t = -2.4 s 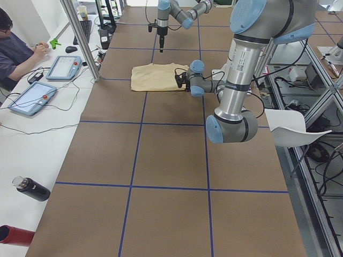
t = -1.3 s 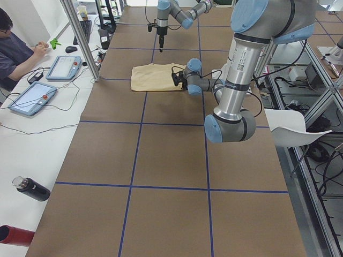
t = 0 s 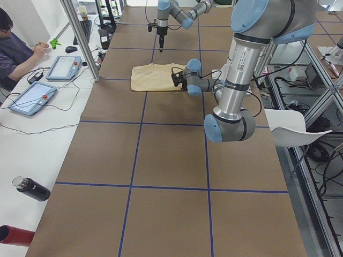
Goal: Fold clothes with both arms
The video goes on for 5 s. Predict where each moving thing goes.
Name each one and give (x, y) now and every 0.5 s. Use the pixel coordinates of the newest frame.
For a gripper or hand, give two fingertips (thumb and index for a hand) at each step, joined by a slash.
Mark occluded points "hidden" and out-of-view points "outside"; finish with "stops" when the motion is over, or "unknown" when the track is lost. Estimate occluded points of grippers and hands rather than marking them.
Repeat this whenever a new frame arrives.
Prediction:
robot's right gripper: (162, 52)/(162, 47) (162, 52)/(162, 47) (162, 53)/(164, 48) (169, 61)/(173, 56) (177, 68)/(182, 63) (181, 70)/(187, 64) (183, 71)/(189, 65) (184, 71)/(189, 66) stops

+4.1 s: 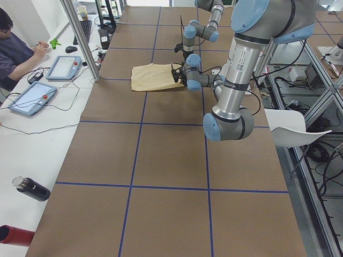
pale yellow shirt: (159, 77) (159, 77) (159, 77) (160, 77) (163, 77) (165, 77) (172, 77) (171, 78) (168, 79) (164, 80) (163, 81)
robot's left gripper: (182, 82)/(182, 82) (182, 82)/(182, 82) (182, 82)/(182, 82) (182, 82)/(182, 82) (182, 81)/(182, 81) (190, 77)/(190, 77) (202, 76)/(202, 75) (196, 74)/(196, 73) (184, 72)/(184, 72) (172, 74)/(172, 74) (163, 81)/(163, 81)
robot's right gripper: (185, 72)/(189, 66) (185, 71)/(189, 67) (186, 71)/(188, 68) (186, 69)/(186, 69) (185, 68)/(185, 68) (190, 66)/(190, 66) (198, 66)/(198, 66) (185, 61)/(185, 61) (172, 56)/(172, 56) (160, 60)/(161, 60) (153, 66)/(153, 66)

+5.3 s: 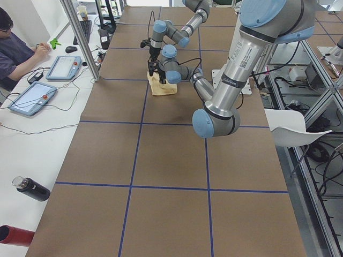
robot's left gripper: (161, 82)/(161, 82) (157, 86)/(157, 86) (153, 88)/(153, 87) (151, 92)/(149, 83) (146, 92)/(144, 81) (146, 98)/(145, 86) (145, 102)/(144, 90) (145, 104)/(144, 92) (144, 105)/(143, 93) (142, 105)/(141, 93) (141, 106)/(140, 93)
robot's right gripper: (151, 69)/(151, 69) (151, 70)/(151, 70) (151, 70)/(151, 70) (151, 70)/(151, 70) (152, 71)/(156, 67) (159, 76)/(161, 71) (163, 83)/(162, 76) (154, 84)/(153, 76) (145, 84)/(144, 76) (139, 82)/(139, 74) (146, 82)/(146, 75)

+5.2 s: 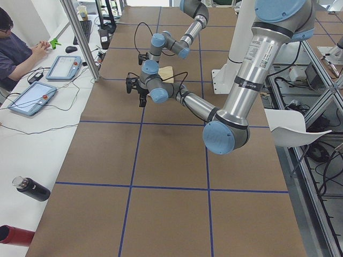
human hand on the left: (45, 44)/(49, 46) (45, 44)/(49, 45) (45, 44)/(48, 45) (45, 43)/(48, 45) (43, 42)/(46, 41) (42, 41)/(45, 40) (42, 41)/(46, 41) (43, 41)/(46, 42) (43, 40)/(46, 42) (41, 37)/(43, 34) (43, 37)/(45, 36)
human hand on the right: (43, 46)/(47, 49) (44, 45)/(48, 48) (45, 44)/(50, 48) (45, 44)/(51, 47) (43, 38)/(49, 42) (43, 35)/(48, 39) (44, 36)/(48, 39) (46, 36)/(48, 39) (46, 35)/(49, 37) (45, 35)/(49, 37) (48, 38)/(51, 41)
robot's left gripper: (141, 106)/(140, 94) (141, 106)/(140, 94) (141, 107)/(140, 95) (140, 108)/(140, 95) (137, 107)/(137, 94) (130, 115)/(132, 101) (123, 125)/(127, 111) (123, 143)/(128, 129) (123, 163)/(130, 149) (122, 184)/(133, 169) (142, 185)/(151, 167)
robot's right gripper: (149, 83)/(149, 76) (151, 84)/(151, 76) (148, 83)/(147, 75) (144, 84)/(144, 76) (141, 78)/(140, 70) (141, 56)/(141, 49) (145, 32)/(145, 26) (153, 22)/(152, 16) (155, 14)/(155, 8) (165, 7)/(164, 2) (172, 6)/(172, 2)

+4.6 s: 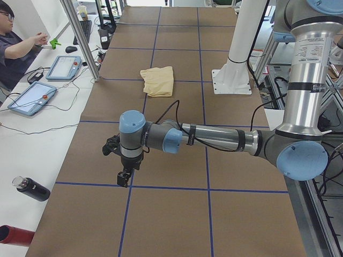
human hand on the left: (41, 36)/(42, 33) (44, 38)/(46, 37) (47, 39)/(50, 41) (47, 41)/(50, 42) (47, 43)/(51, 45) (47, 45)/(51, 48) (47, 46)/(51, 48) (47, 46)/(51, 49) (47, 45)/(50, 47) stops
human hand on the right: (45, 35)/(49, 37) (48, 39)/(52, 42) (51, 42)/(54, 47) (50, 44)/(53, 47) (48, 46)/(50, 50) (45, 49)/(48, 52) (45, 48)/(48, 52) (45, 47)/(49, 52) (47, 46)/(50, 51) stops
robot's left gripper: (125, 185)/(137, 170) (145, 185)/(153, 167) (150, 184)/(156, 166) (150, 184)/(156, 165) (150, 183)/(155, 165) (150, 184)/(156, 165) (151, 184)/(155, 165) stops
robot's right gripper: (167, 6)/(166, 2) (173, 6)/(173, 2) (174, 6)/(174, 2) (172, 4)/(172, 0) stops

